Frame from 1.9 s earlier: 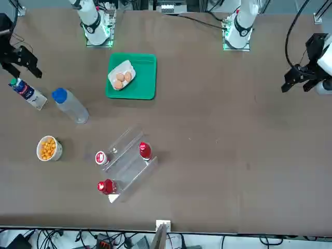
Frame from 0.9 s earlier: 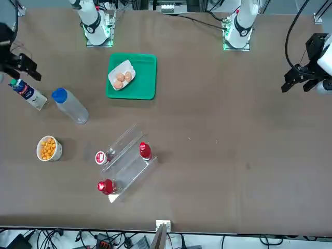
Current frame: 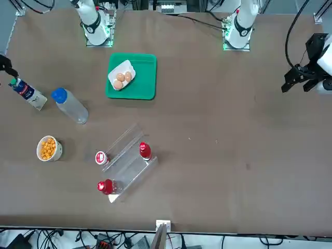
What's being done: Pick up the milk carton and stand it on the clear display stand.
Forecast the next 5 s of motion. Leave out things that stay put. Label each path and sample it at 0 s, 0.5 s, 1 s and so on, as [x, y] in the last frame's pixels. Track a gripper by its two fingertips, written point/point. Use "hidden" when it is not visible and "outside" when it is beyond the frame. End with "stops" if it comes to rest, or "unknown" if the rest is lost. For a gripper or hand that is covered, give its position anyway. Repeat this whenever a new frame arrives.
milk carton: [29, 95] [29, 95] [29, 95] [29, 95] [29, 95] [29, 95] [29, 95] [28, 98] [26, 101] [24, 104] [53, 117]
left gripper: [17, 76]/[0, 85] [17, 73]/[2, 86] [19, 73]/[5, 86] [21, 75]/[8, 89] [22, 77]/[10, 91] [22, 79]/[12, 91] [22, 81]/[13, 92] [20, 83]/[11, 94] [19, 85]/[8, 97] [17, 88]/[6, 100] [50, 101]/[38, 112]

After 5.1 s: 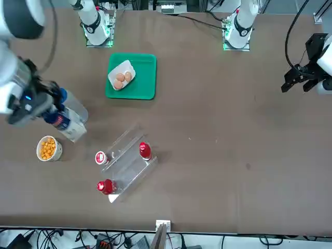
milk carton: [63, 120] [92, 139] [107, 146] [112, 149] [114, 151] [115, 151] stops
left gripper: [62, 105]/[49, 116] [93, 128]/[81, 139] [108, 135]/[98, 145] [115, 139]/[104, 148] [117, 141]/[107, 150] [118, 141]/[108, 150] [119, 141]/[108, 151] [120, 142]/[109, 151] [121, 142]/[109, 152] [122, 142]/[109, 153] [125, 142]/[109, 153]

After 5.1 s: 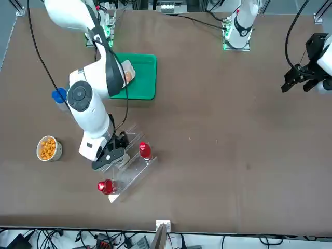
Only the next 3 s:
left gripper: [125, 143]/[108, 153] [126, 145]/[106, 151] [120, 146]/[101, 150] [115, 146]/[95, 148] [92, 133]/[71, 134] [64, 115]/[42, 116] [37, 96]/[12, 97]

